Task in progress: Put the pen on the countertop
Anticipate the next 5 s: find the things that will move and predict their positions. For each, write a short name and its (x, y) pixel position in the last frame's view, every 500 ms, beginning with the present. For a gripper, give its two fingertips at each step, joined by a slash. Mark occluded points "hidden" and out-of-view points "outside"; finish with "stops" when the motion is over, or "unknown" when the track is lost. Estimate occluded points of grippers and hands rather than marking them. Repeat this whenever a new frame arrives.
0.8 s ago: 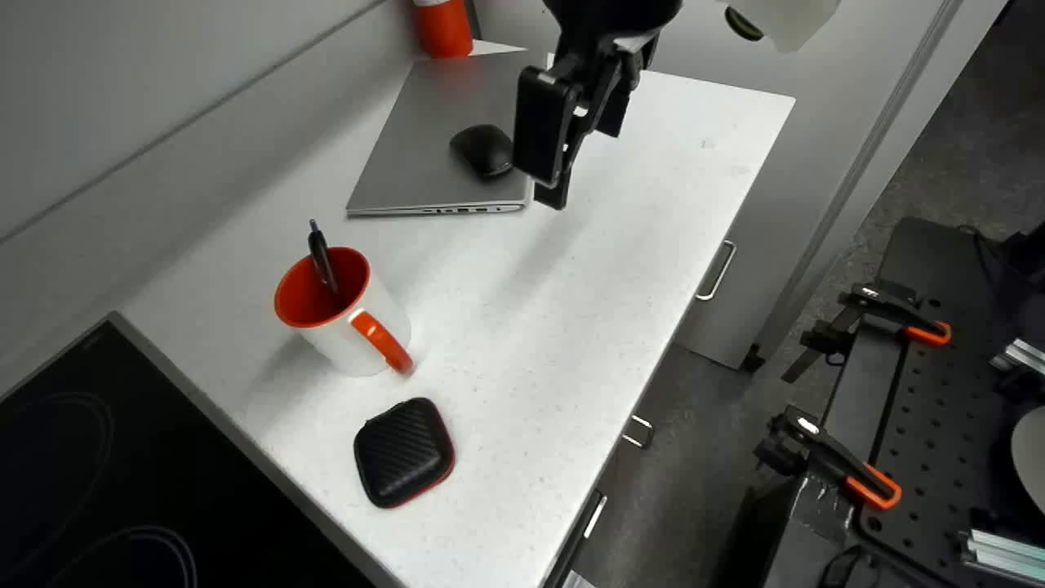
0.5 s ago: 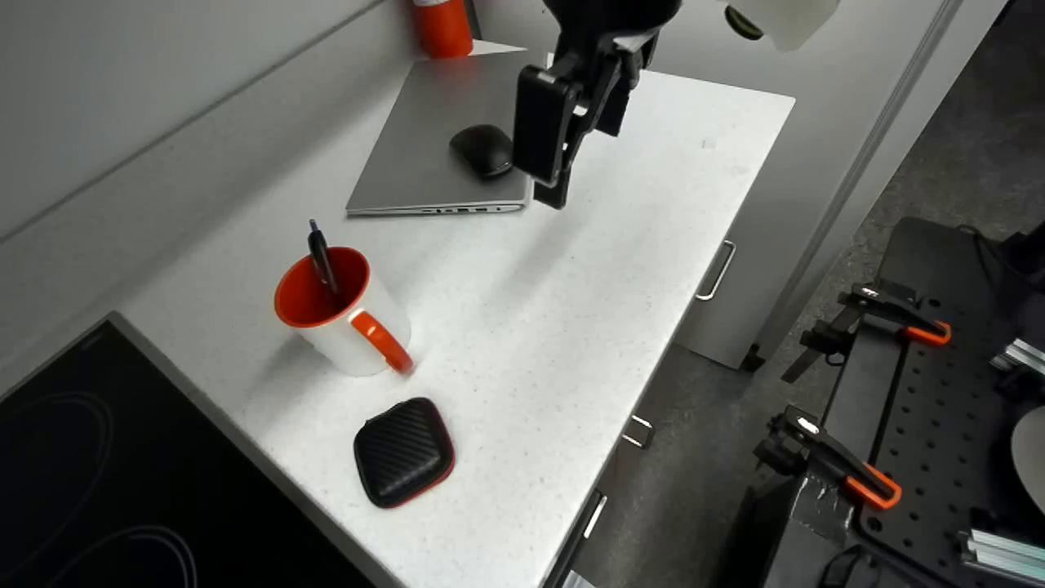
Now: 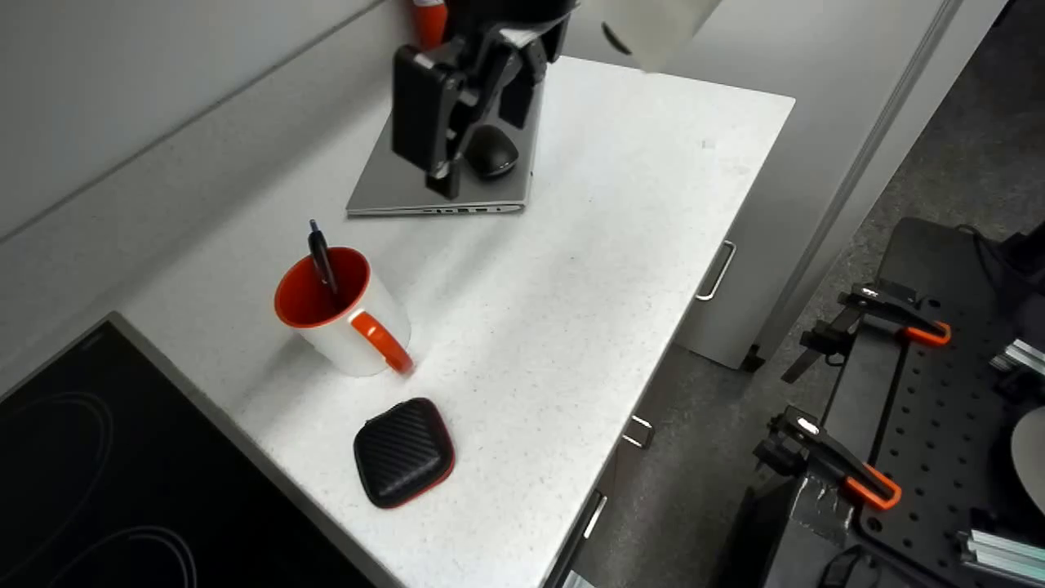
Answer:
black pen: (331, 287) (331, 287) (331, 287) (331, 287) (331, 287) (331, 287) (334, 289) (334, 287) (322, 274) (378, 223) (443, 206)
gripper: (510, 121)/(446, 186) (426, 154)/(348, 220) (427, 152)/(350, 216) (396, 160)/(314, 219) (375, 200)/(294, 253) (362, 215)/(282, 262) (335, 236)/(298, 256) (319, 243)/(307, 249) (291, 209)/(279, 215) (290, 96)/(275, 99) (430, 147)/(421, 154)

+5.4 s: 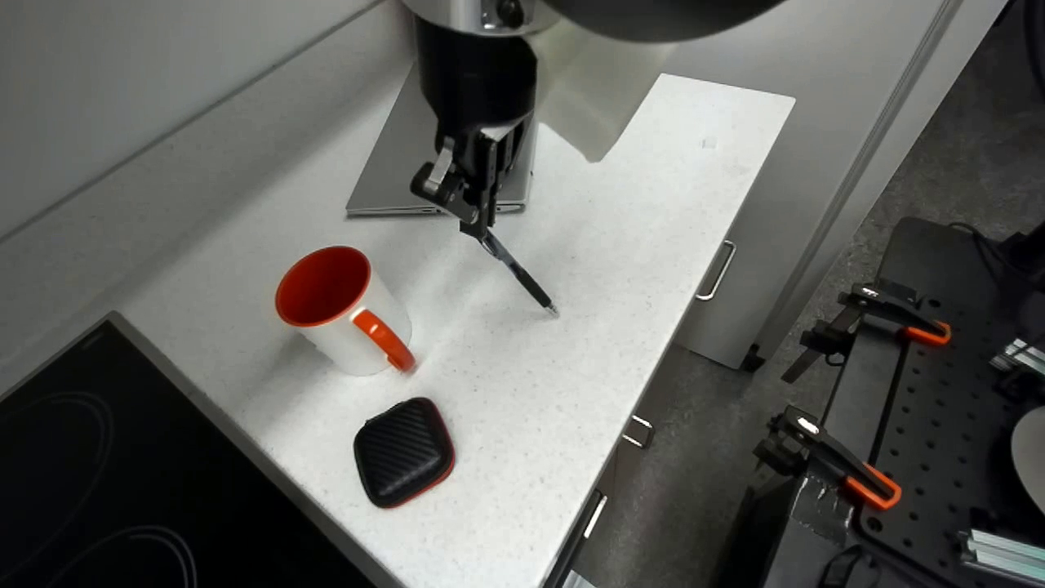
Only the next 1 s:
gripper: (480, 220)/(474, 228) (461, 232)/(456, 240) (468, 215)/(443, 248)

